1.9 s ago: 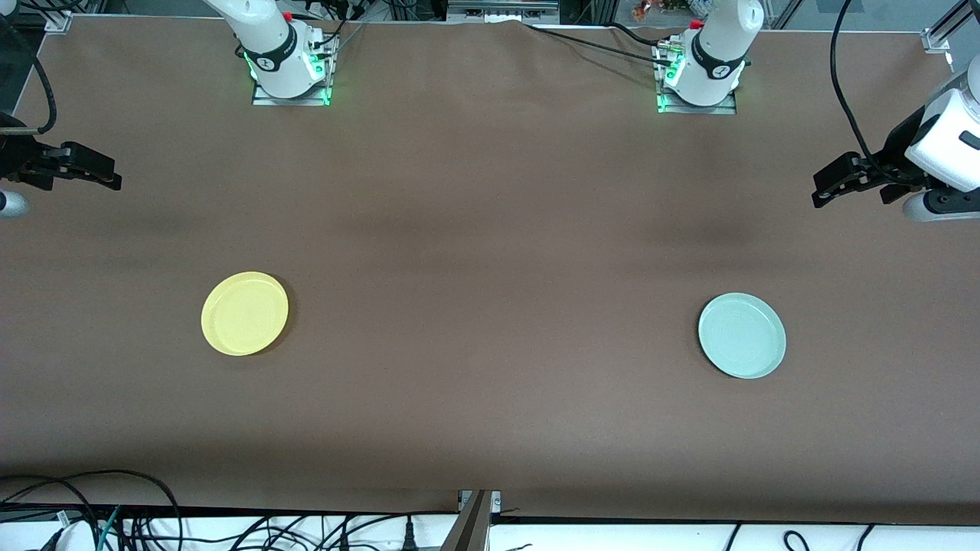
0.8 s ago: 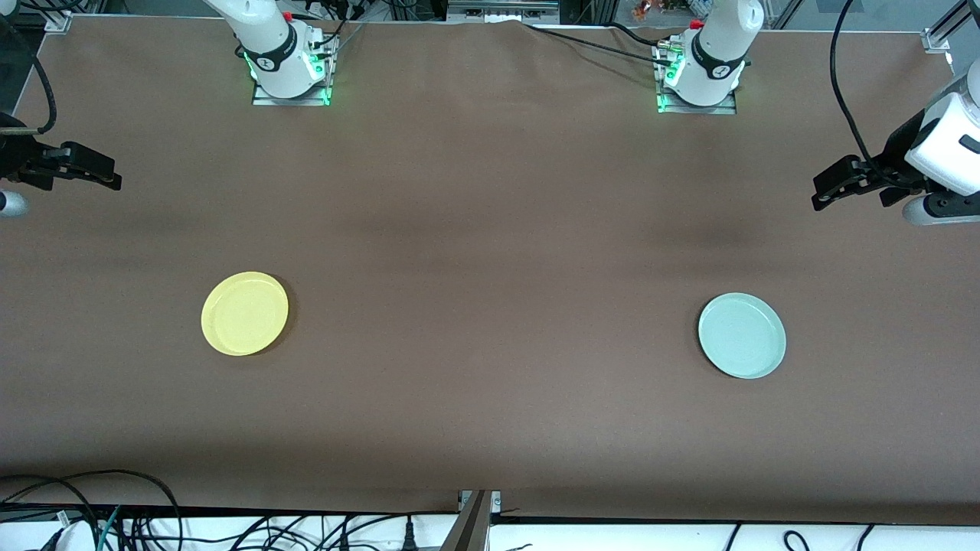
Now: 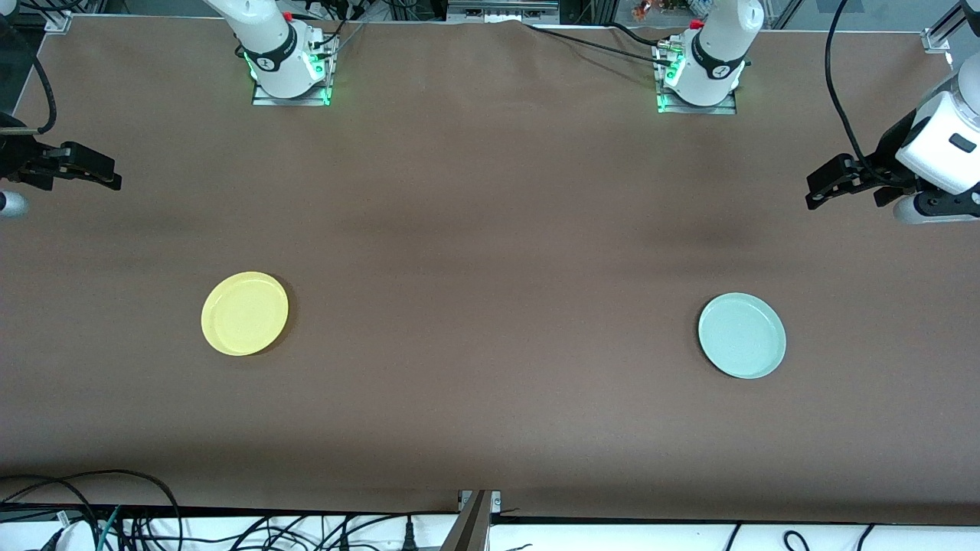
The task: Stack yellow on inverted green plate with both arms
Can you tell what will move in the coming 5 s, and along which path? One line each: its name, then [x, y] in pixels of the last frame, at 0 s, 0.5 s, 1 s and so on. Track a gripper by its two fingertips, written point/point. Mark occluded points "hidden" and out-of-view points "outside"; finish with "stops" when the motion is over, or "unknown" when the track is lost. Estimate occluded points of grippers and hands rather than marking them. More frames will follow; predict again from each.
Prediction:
robot's left gripper: [811, 202]/[874, 199] [810, 202]/[872, 199] [812, 204]/[874, 200] [812, 206]/[873, 202] [813, 206]/[874, 202] [813, 206]/[874, 202] [813, 206]/[874, 202] [814, 213]/[874, 207] [774, 259]/[827, 254] [770, 280]/[823, 276] [794, 307]/[840, 308]

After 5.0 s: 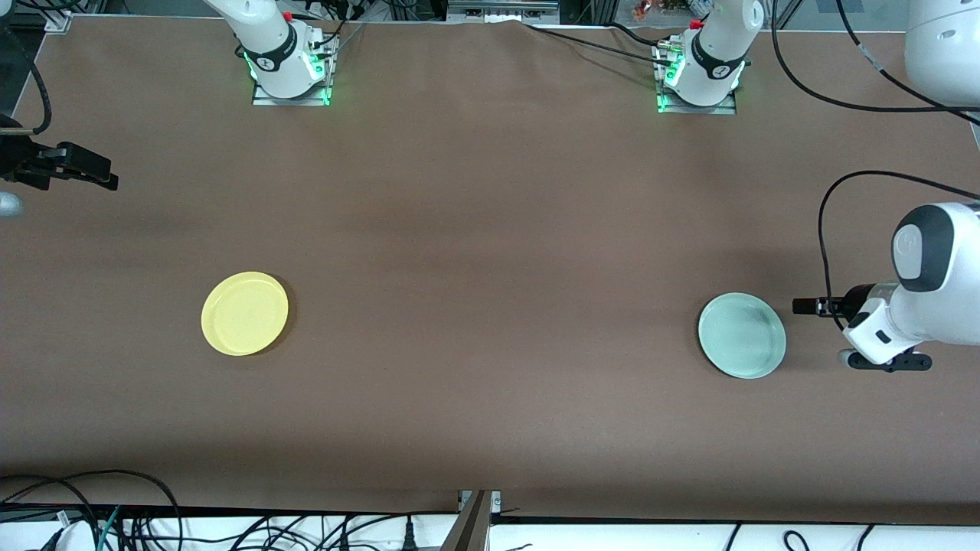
green plate: [743, 335] [743, 335] [743, 335] [743, 335] [743, 335] [742, 335] [740, 335] [738, 331] [731, 326] [702, 309] [658, 286]
robot's left gripper: [795, 306]/[842, 306] [786, 342]/[830, 342] [771, 333]/[810, 333] [768, 330]/[798, 330] [769, 330]/[789, 330] [771, 330]/[787, 330] [775, 329]/[781, 330] [778, 330]/[779, 330] [775, 327]/[776, 327] [756, 302]/[757, 302] [696, 261]/[698, 261]

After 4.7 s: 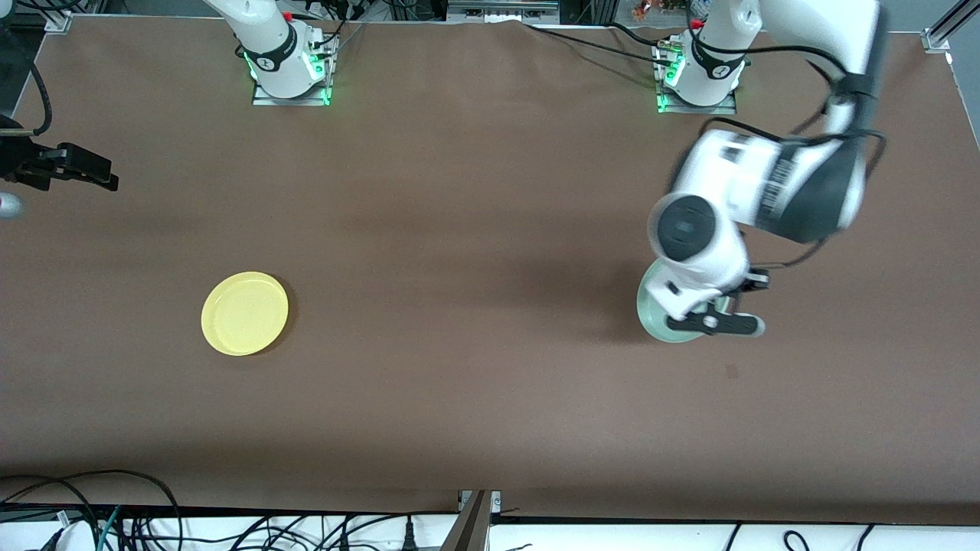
green plate: [683, 298] [637, 276] [596, 261] [581, 285] [561, 291] [545, 281] [517, 262] [503, 268] stops
yellow plate: [245, 314] [245, 314] [245, 314] [245, 314] [245, 314] [245, 314] [245, 314] [245, 314] [244, 305] [270, 312] [382, 305]
robot's left gripper: [728, 286]/[730, 287] [656, 241]/[657, 241] [610, 239]/[611, 239] [590, 269]/[590, 269] [567, 271]/[568, 270] [545, 259]/[547, 257] [507, 237]/[523, 221] [451, 234]/[484, 221] [448, 261]/[488, 244] [551, 286]/[606, 277] [694, 252]/[757, 263]
robot's right gripper: [50, 184]/[113, 184] [50, 184]/[113, 184] [52, 185]/[114, 186] [61, 196]/[122, 197] [83, 233]/[137, 236] [142, 287]/[184, 290] [176, 300]/[214, 301] [188, 300]/[217, 300] [207, 301]/[211, 301] [223, 312]/[224, 312] [346, 298]/[348, 298]

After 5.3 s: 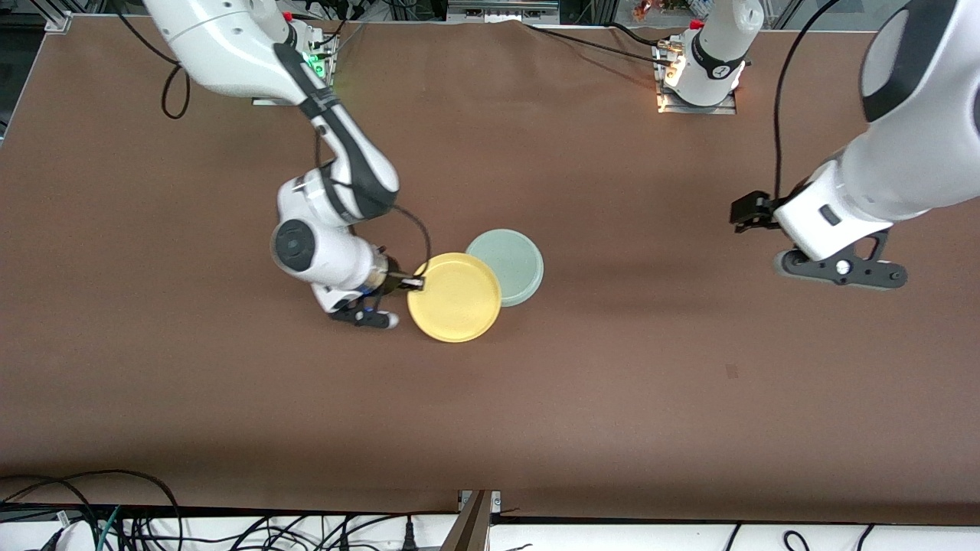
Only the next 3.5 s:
yellow plate: [455, 297] [499, 273] stops
robot's left gripper: [742, 225]/[805, 234] [778, 180]/[842, 187] [786, 169]/[849, 174] [837, 173]/[901, 179] [855, 177]/[919, 184] stops
robot's right gripper: [414, 287]/[415, 287] [460, 262]/[461, 262] [462, 255]/[463, 255] [421, 269]/[449, 275] [254, 277]/[301, 278] [161, 249]/[213, 247] [83, 218]/[146, 214] [49, 159]/[113, 158]

